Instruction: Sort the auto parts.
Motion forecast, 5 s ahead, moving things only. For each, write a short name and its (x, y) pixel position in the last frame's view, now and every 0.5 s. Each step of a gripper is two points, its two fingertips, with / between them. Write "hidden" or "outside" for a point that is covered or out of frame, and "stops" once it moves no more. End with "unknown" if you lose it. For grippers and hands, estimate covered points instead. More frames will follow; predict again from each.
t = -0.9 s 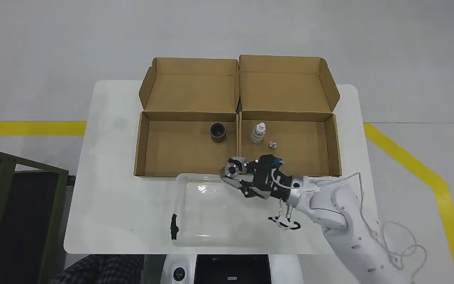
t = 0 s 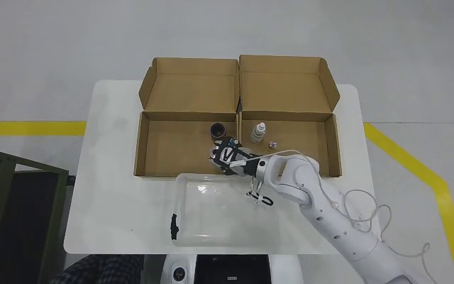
robot's right gripper: (209, 158)/(215, 147) (211, 156)/(216, 146) (212, 157)/(218, 145) (213, 158)/(219, 145) (210, 155)/(217, 138) (225, 159)/(237, 136) (269, 163)/(292, 134) (315, 175)/(357, 140) (332, 180)/(378, 146) stops

